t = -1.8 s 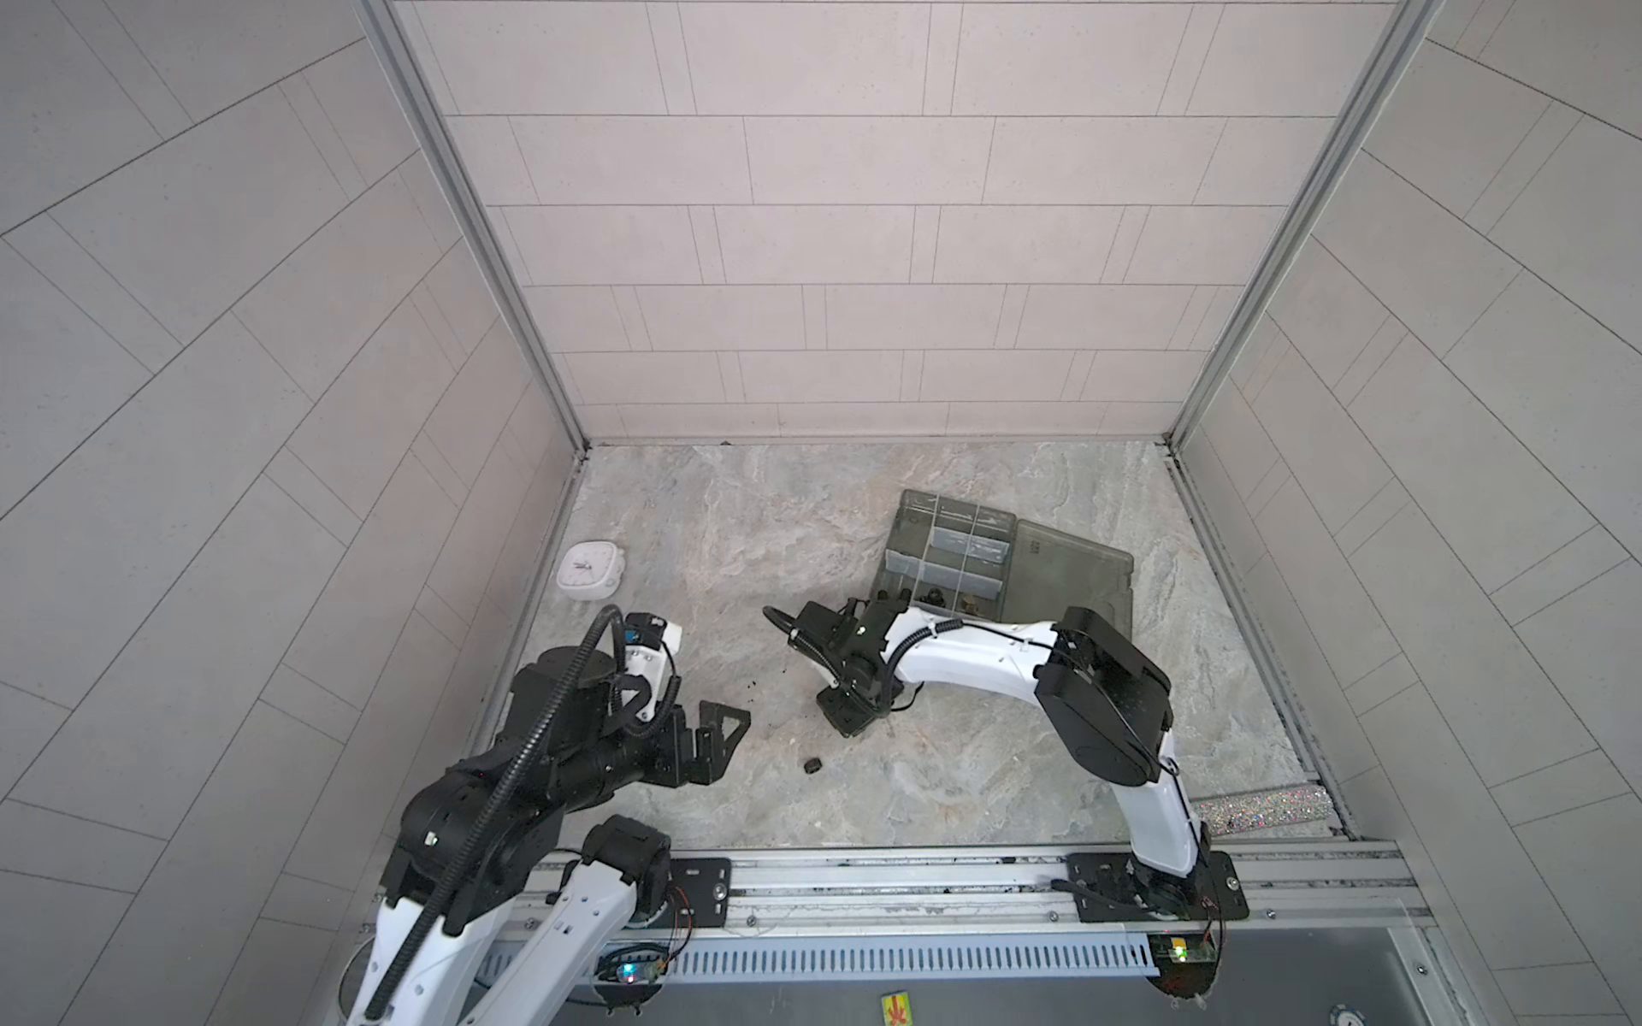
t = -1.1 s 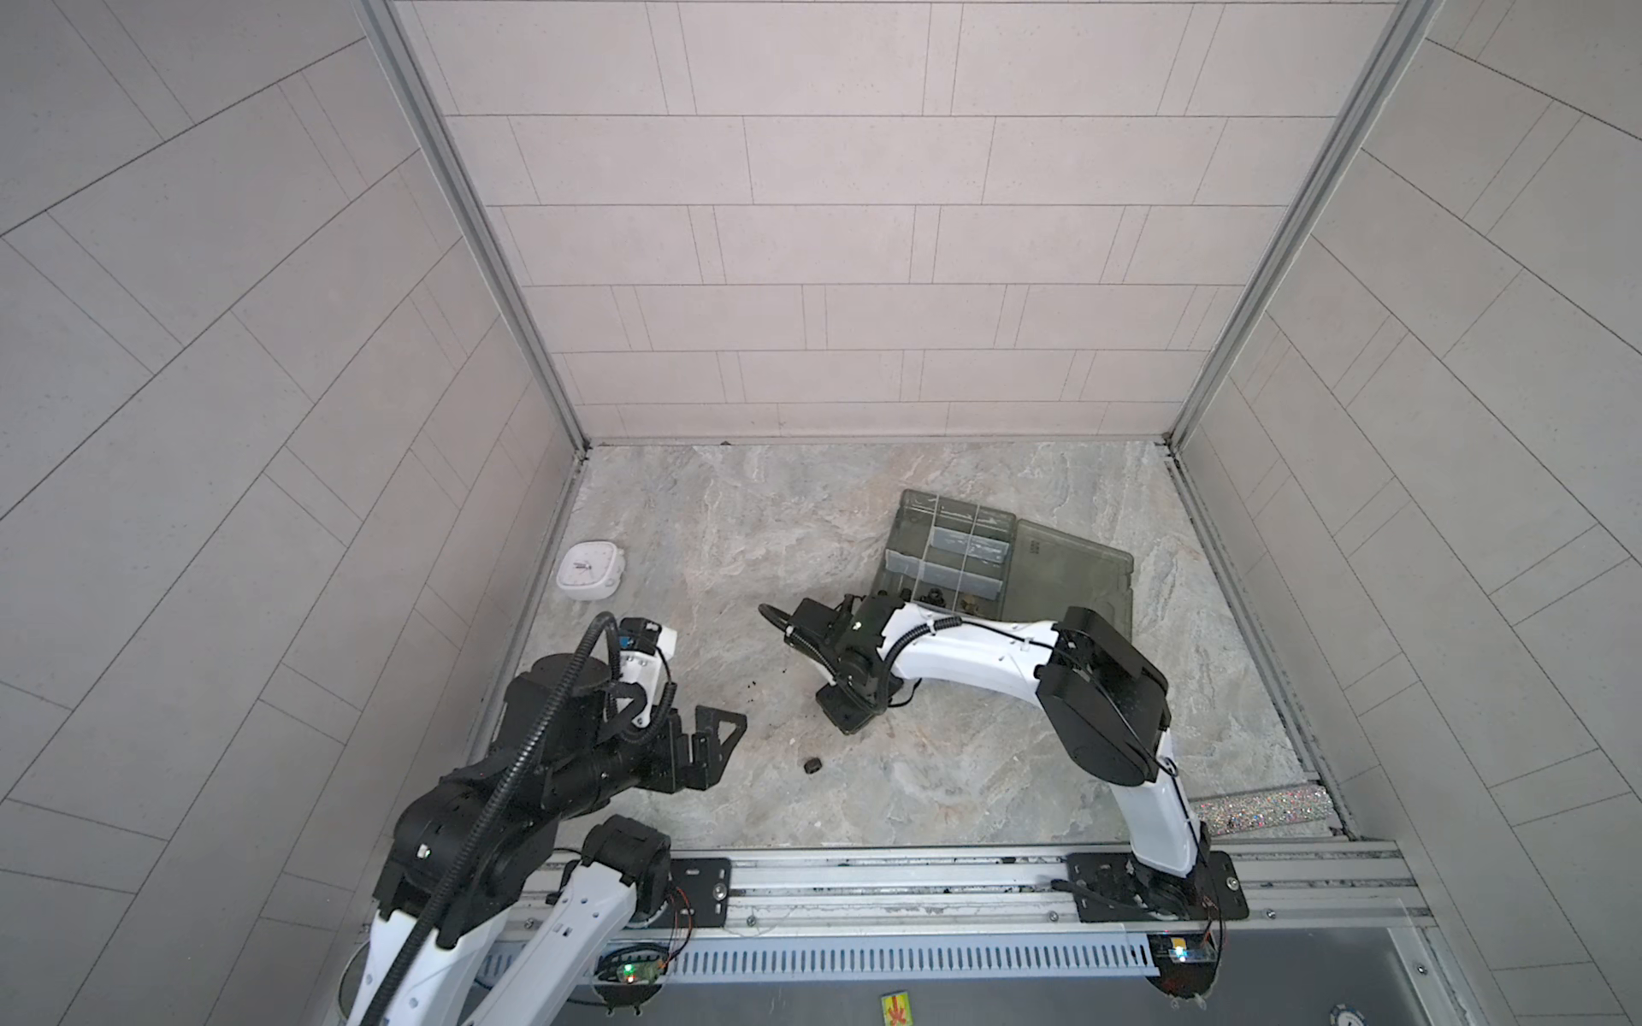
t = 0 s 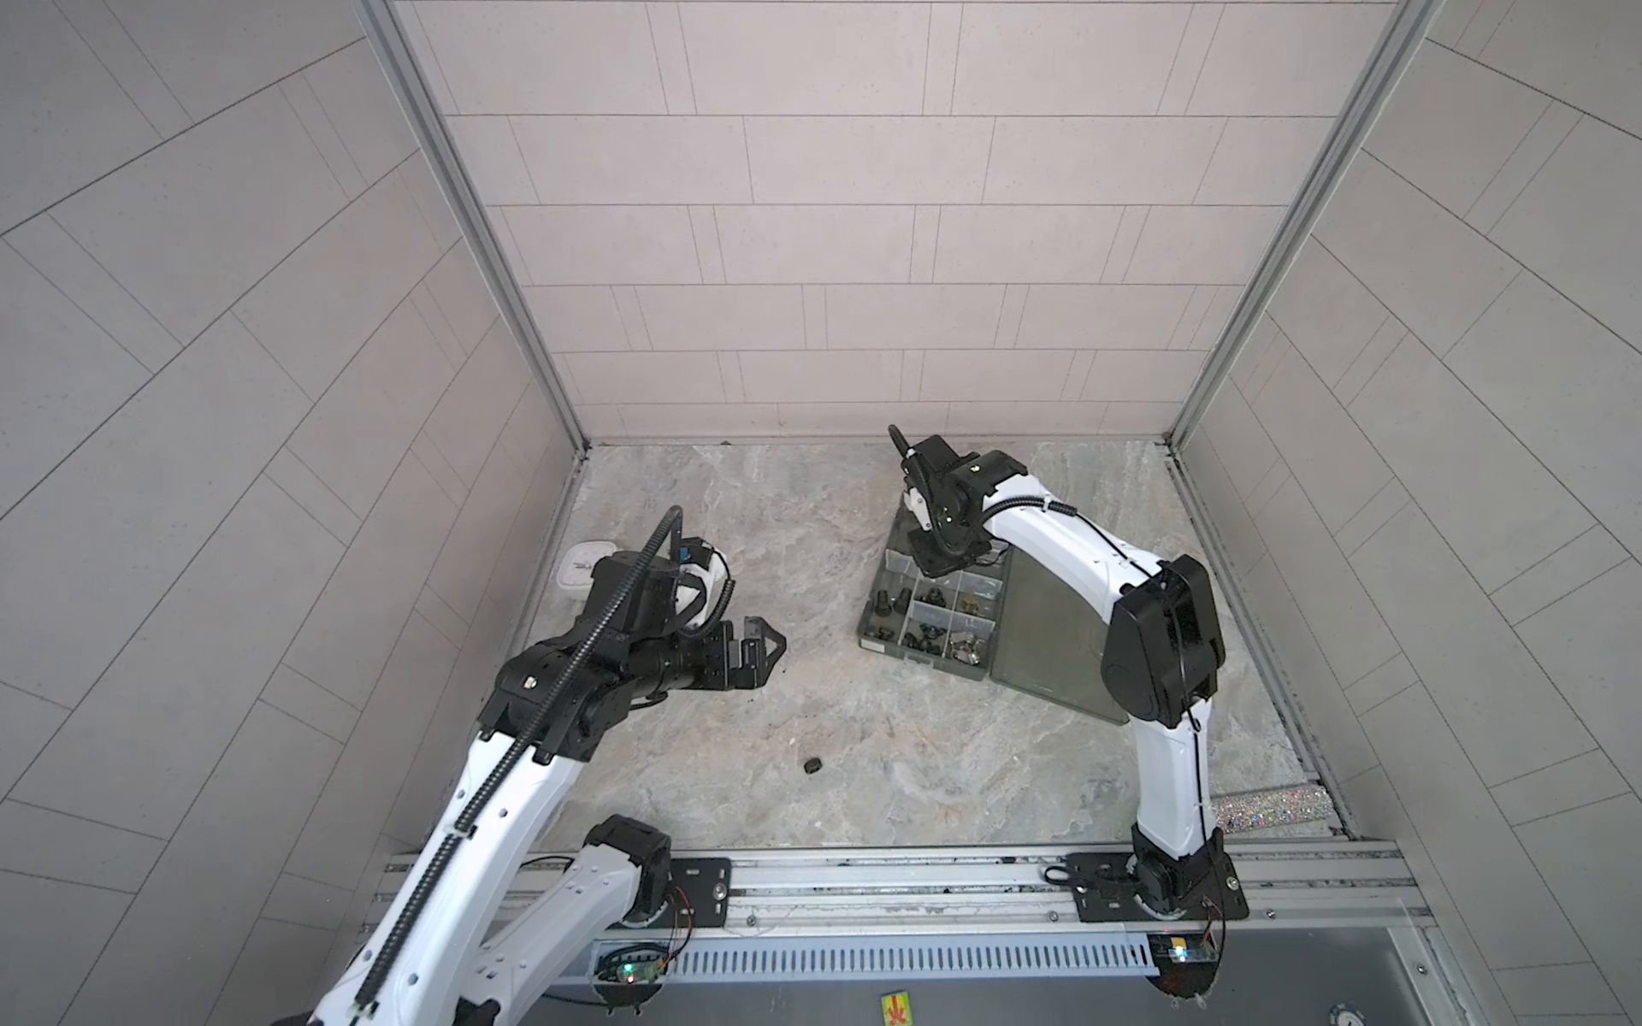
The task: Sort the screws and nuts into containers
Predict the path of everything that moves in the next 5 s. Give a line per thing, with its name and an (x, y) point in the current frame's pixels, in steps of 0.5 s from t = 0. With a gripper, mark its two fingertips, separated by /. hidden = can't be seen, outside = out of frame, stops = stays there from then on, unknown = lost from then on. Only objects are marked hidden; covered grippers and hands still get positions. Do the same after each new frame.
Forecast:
left gripper: (783, 636)/(785, 646) (784, 634)/(787, 644) (772, 651)/(775, 661) (743, 705)/(743, 715) (721, 744)/(718, 755) (713, 755)/(710, 765) (708, 759)/(706, 768) (706, 761)/(703, 769) (713, 744)/(711, 753) (746, 678)/(747, 687) (774, 624)/(776, 635)
right gripper: (929, 567)/(936, 572) (931, 569)/(942, 574) (904, 600)/(915, 607) (855, 700)/(866, 707) (818, 771)/(830, 779) (804, 779)/(816, 787) (802, 770)/(812, 777) (803, 762)/(811, 767) (818, 723)/(826, 728) (873, 622)/(881, 627) (918, 570)/(926, 576)

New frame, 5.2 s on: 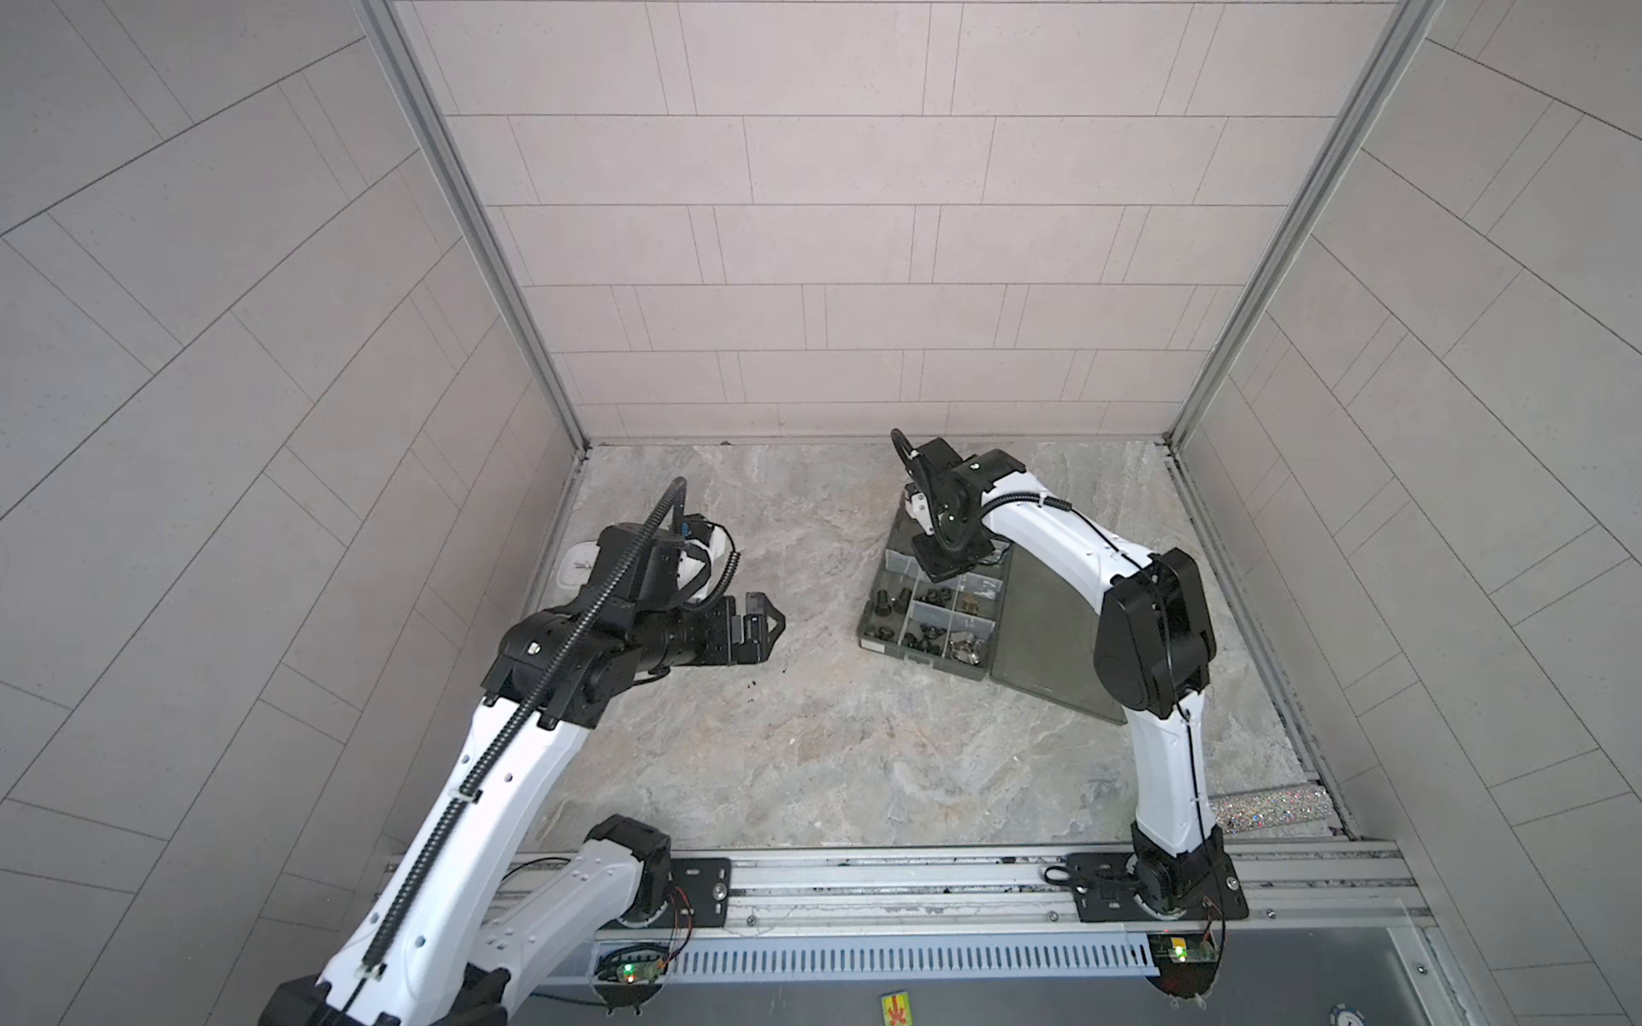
left gripper: (780, 613)/(783, 623) (777, 616)/(780, 626) (729, 585)/(736, 593) (611, 590)/(621, 590) (613, 608)/(623, 608) (623, 602)/(633, 602) stops
right gripper: (929, 569)/(936, 575) (931, 569)/(944, 575) (949, 549)/(960, 557) (1026, 567)/(1029, 580) (1060, 616)/(1062, 628) (1062, 606)/(1062, 619) stops

